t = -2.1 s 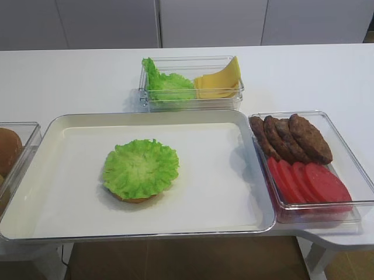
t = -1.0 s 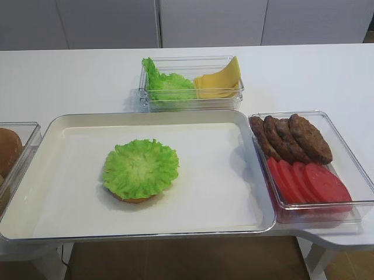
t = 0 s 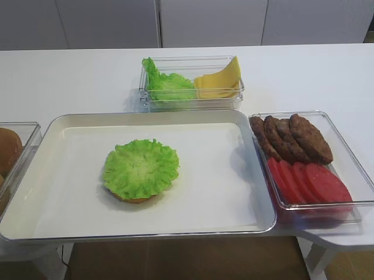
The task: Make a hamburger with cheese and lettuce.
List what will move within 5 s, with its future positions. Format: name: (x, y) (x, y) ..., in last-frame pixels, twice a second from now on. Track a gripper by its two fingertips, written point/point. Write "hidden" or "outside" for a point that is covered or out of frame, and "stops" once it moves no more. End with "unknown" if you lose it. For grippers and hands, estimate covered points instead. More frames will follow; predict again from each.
red tomato slice: (280, 181) (280, 181) (280, 181) (280, 181) (280, 181) (280, 181) (280, 181) (280, 181) (281, 182) (280, 180) (277, 165)
robot's right gripper: outside outside outside (307, 110)/(336, 112) (267, 157)/(294, 151) (264, 162)/(287, 156) (262, 168)/(278, 164) (262, 169)/(279, 164) (267, 168)/(274, 165) (268, 162)/(273, 161) (263, 141)/(267, 140)

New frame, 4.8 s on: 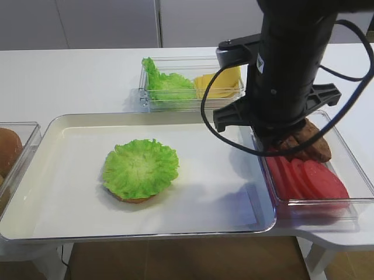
red tomato slice: (276, 173) (278, 153) (266, 123) (222, 121) (185, 135) (163, 143) (156, 146) (157, 146) (158, 148) (156, 150) (148, 160)
robot's right gripper: (264, 146)/(268, 145) (266, 127)/(270, 126) (261, 89)/(266, 88) (199, 91)/(204, 90) (154, 110)/(158, 108) (139, 125)/(143, 123) (138, 125)/(142, 123) (138, 124)/(141, 122) (140, 128)/(143, 126) (137, 133)/(143, 130) (125, 144)/(138, 138)

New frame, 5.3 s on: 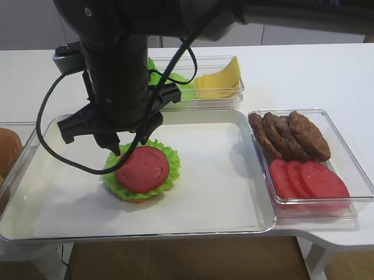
robot's right gripper: (117, 149)/(139, 139) (143, 117)/(165, 111) (230, 65)/(254, 62) (329, 42)/(357, 43) outside outside outside stops

